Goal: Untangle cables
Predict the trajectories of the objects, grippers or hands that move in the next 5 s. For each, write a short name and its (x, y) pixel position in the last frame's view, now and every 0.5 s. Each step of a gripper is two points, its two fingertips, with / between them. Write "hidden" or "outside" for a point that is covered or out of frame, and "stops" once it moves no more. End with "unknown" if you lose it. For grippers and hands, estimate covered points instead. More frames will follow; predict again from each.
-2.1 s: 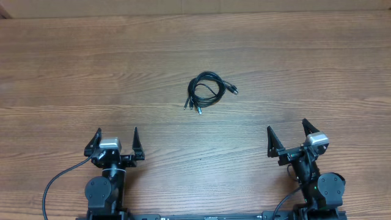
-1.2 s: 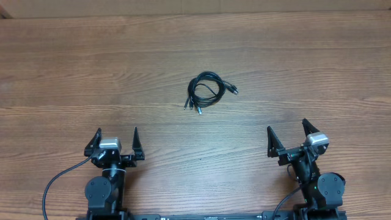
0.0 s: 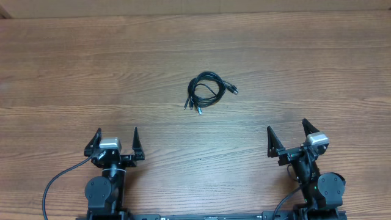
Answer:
robot's left gripper: (102, 130)/(135, 129) (102, 130)/(135, 129) (101, 129)/(135, 128) (101, 129)/(135, 128) (105, 128)/(138, 129) (106, 129)/(139, 130) (106, 129)/(139, 130) (104, 129)/(137, 129) (98, 122)/(133, 121) (102, 70)/(140, 75) (158, 47)/(189, 53)
robot's right gripper: (270, 127)/(301, 120) (270, 127)/(301, 120) (270, 127)/(301, 120) (270, 127)/(301, 120) (270, 127)/(301, 120) (270, 127)/(301, 120) (270, 127)/(301, 120) (267, 130)/(297, 122) (270, 122)/(301, 113) (272, 94)/(305, 89) (269, 73)/(301, 72)

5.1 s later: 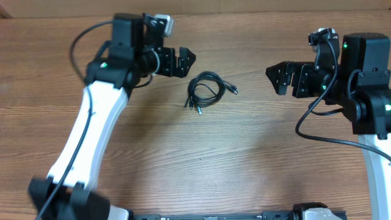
tangled black cables: (208, 91) (208, 91) (208, 91) (209, 90) (212, 89) (225, 71) (214, 72) (212, 72) (209, 71) (209, 67) (214, 72)
robot's left gripper: (167, 52)/(194, 57) (182, 76)/(201, 74) (181, 88)/(194, 85) (184, 95)/(191, 93) (200, 80)/(200, 80) (211, 59)/(211, 59) (209, 61)/(209, 61) (210, 58)/(210, 58) (210, 58)/(210, 58) (212, 57)/(212, 56) (213, 57)/(213, 57)
robot's right gripper: (269, 73)/(301, 72) (273, 71)/(298, 75) (271, 73)/(295, 77) (272, 74)/(295, 78) (268, 73)/(291, 78) (261, 73)/(282, 77) (227, 70)/(237, 76) (217, 61)/(226, 71) (210, 62)/(218, 72) (211, 55)/(217, 64) (214, 66)/(215, 67)

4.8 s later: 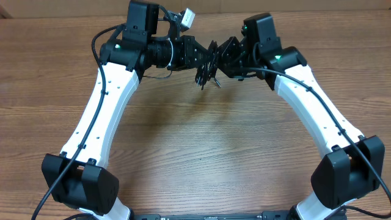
tangled black cables: (208, 65) (224, 82) (252, 122) (241, 112) (234, 92) (238, 100) (236, 105) (235, 107) (236, 109) (238, 111) (239, 111)
robot's left gripper: (213, 56)/(213, 56) (212, 58)/(212, 58) (211, 80)/(224, 78) (217, 85)/(229, 85) (226, 56)/(227, 64) (220, 44)/(220, 49) (229, 48)/(226, 57) (207, 51)/(211, 51) (196, 93)/(212, 92) (194, 94)/(210, 93) (211, 103)/(211, 103)
robot's right gripper: (210, 57)/(215, 63) (231, 85)/(231, 85) (252, 88)/(252, 88) (237, 83)/(237, 83) (244, 56)/(244, 56) (246, 56)/(246, 56) (247, 56)/(247, 56) (256, 59)/(256, 59) (272, 59)/(272, 59) (281, 60)/(282, 61) (282, 59)/(284, 60)

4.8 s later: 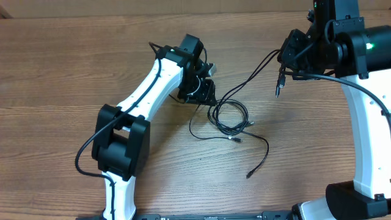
tangled black cables: (238, 112) (241, 109) (209, 70) (213, 78) (217, 85) (218, 85) (227, 81) (237, 77) (233, 88) (232, 96) (235, 92)
robot's left gripper: (206, 104)/(214, 104) (207, 77)/(207, 77) (212, 35)/(212, 35) (217, 34)/(217, 34) (218, 36)/(218, 36) (219, 36)/(219, 36) (207, 34)/(207, 34) (151, 43)/(152, 42) (190, 63)/(203, 63) (230, 67)/(243, 65) (240, 73)/(249, 71)
robot's right gripper: (281, 60)/(283, 61) (278, 58)/(283, 61) (261, 58)/(275, 65) (249, 63)/(263, 70) (232, 70)/(243, 77) (211, 70)/(220, 76) (222, 85)/(222, 85) (254, 70)/(254, 70) (245, 73)/(245, 73) (249, 74)/(249, 74) (251, 73)/(251, 73)

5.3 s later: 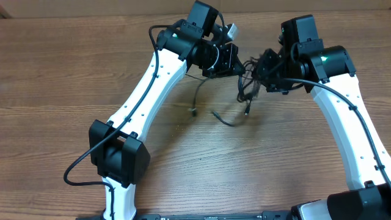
tangled black cables: (238, 89) (238, 78) (239, 98) (224, 93) (225, 94) (225, 92) (226, 75) (208, 63) (205, 72) stops
robot's left gripper: (243, 69)/(243, 69) (209, 43)/(209, 43) (186, 33)/(187, 33) (196, 60)/(207, 59) (212, 81)/(223, 79) (226, 84)/(226, 84) (215, 51)/(215, 51) (186, 26)/(186, 26) (187, 34)/(188, 34) stops
robot's right gripper: (256, 79)/(256, 79) (269, 88)/(269, 88) (255, 90)/(255, 90) (229, 75)/(229, 75) (230, 78)/(230, 78) (241, 88)/(241, 88) (257, 94)/(257, 94) (268, 96)/(269, 97) (247, 67)/(264, 75) (244, 67)/(262, 74) (238, 62)/(254, 70)

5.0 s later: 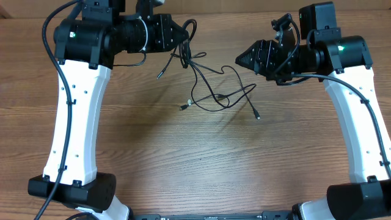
tangled black cables: (205, 73) (206, 74) (210, 74) (213, 74) (207, 68) (204, 69) (207, 74) (208, 77) (209, 78) (209, 72) (210, 70)
robot's left gripper: (188, 34)/(189, 34) (191, 35)/(191, 35) (203, 43)/(203, 43) (205, 37)/(205, 37) (180, 11)/(180, 11) (182, 23)/(182, 23) (208, 37)/(208, 37) (208, 34)/(208, 34) (208, 32)/(208, 32) (213, 25)/(213, 25) (212, 25)/(212, 25)
robot's right gripper: (238, 62)/(254, 70) (220, 51)/(231, 62) (211, 59)/(220, 68) (214, 76)/(214, 76) (243, 98)/(243, 98) (231, 83)/(243, 86) (206, 67)/(220, 66) (207, 71)/(217, 71) (201, 62)/(208, 63) (198, 54)/(206, 54) (206, 50)/(206, 50)

